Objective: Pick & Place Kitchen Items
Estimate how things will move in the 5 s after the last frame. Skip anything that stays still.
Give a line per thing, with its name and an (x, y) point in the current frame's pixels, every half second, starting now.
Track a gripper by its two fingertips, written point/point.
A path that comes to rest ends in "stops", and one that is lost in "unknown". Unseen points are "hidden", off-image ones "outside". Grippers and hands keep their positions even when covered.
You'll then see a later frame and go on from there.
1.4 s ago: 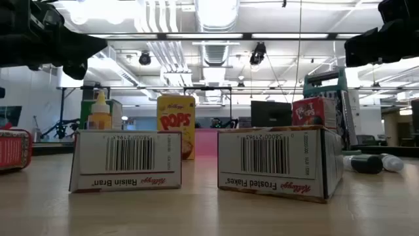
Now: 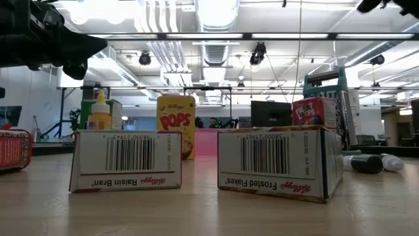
robot's right gripper: outside (290, 34)/(290, 34) (261, 58)/(264, 58) (271, 45)/(277, 47) (278, 53)/(284, 54) (274, 50)/(283, 53) (279, 43)/(284, 46) (286, 56)/(292, 59) (290, 65)/(300, 69) (296, 70)/(309, 74) (300, 78)/(316, 81)

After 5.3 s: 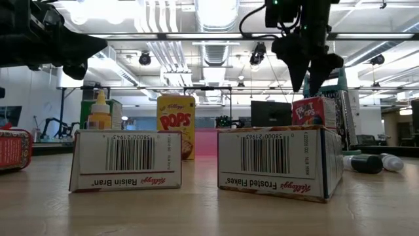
red Froot Loops cereal box: (314, 129) (314, 129) (314, 129) (314, 129) (306, 122) (264, 86) (233, 88) (227, 110) (232, 123) (235, 129) (236, 132)
robot's right gripper: (298, 93)/(313, 96) (301, 111)/(319, 114) (305, 127)/(320, 129) (307, 128)/(318, 130) (301, 121)/(309, 123) (253, 69)/(260, 75) (219, 89)/(227, 93) (221, 110)/(228, 113) (229, 120)/(237, 122) (230, 129)/(238, 130) (232, 131)/(240, 131)

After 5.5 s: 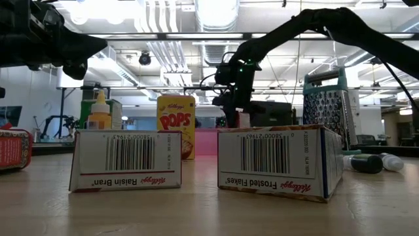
robot's left gripper: (108, 51)/(107, 50) (108, 51)/(107, 50) (108, 51)/(107, 50) (108, 51)/(107, 50) (108, 53)/(107, 52) (108, 54)/(107, 53) (108, 54)/(107, 52) (111, 59)/(107, 53) (138, 47)/(136, 37) (165, 63)/(166, 57) (174, 82)/(174, 78)
robot's right gripper: (230, 131)/(241, 133) (228, 116)/(241, 118) (228, 82)/(239, 86) (226, 56)/(228, 58) (236, 25)/(236, 25) (280, 40)/(280, 40) (334, 48)/(334, 48) (343, 51)/(343, 51) stops

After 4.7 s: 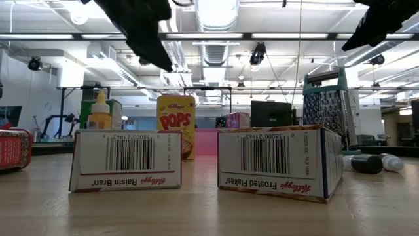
yellow Corn Pops cereal box: (175, 127) (175, 127) (175, 127) (175, 127) (175, 127) (175, 127) (183, 107) (202, 76) (208, 90) (210, 115) (211, 129)
robot's left gripper: (170, 73)/(170, 67) (172, 87)/(172, 84) (173, 100)/(171, 99) (176, 110)/(174, 110) (180, 110)/(178, 111) (179, 111)/(178, 111) (185, 94)/(182, 94) (206, 57)/(202, 60) (205, 80)/(200, 83) (211, 113)/(207, 116) (215, 117)/(211, 121)

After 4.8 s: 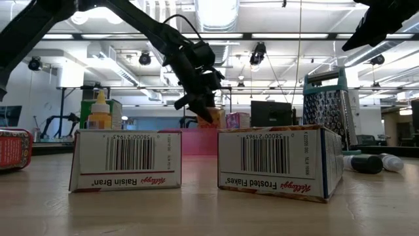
robot's left gripper: (215, 117)/(210, 121) (214, 118)/(209, 122) (210, 111)/(205, 111) (210, 117)/(207, 118) (210, 114)/(205, 116) (207, 99)/(203, 100) (200, 78)/(199, 77) (193, 121)/(193, 121) (194, 133)/(194, 133) (197, 135)/(197, 135) (200, 143)/(200, 143)

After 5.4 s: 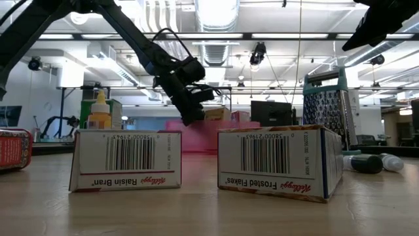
robot's left gripper: (206, 136)/(206, 136) (201, 141)/(201, 141) (208, 130)/(208, 130) (209, 131)/(209, 131) (209, 135)/(209, 135) (208, 134)/(208, 134) (197, 121)/(197, 121) (171, 72)/(171, 72) (123, 58)/(119, 55) (105, 61)/(99, 57) (94, 65)/(87, 61)

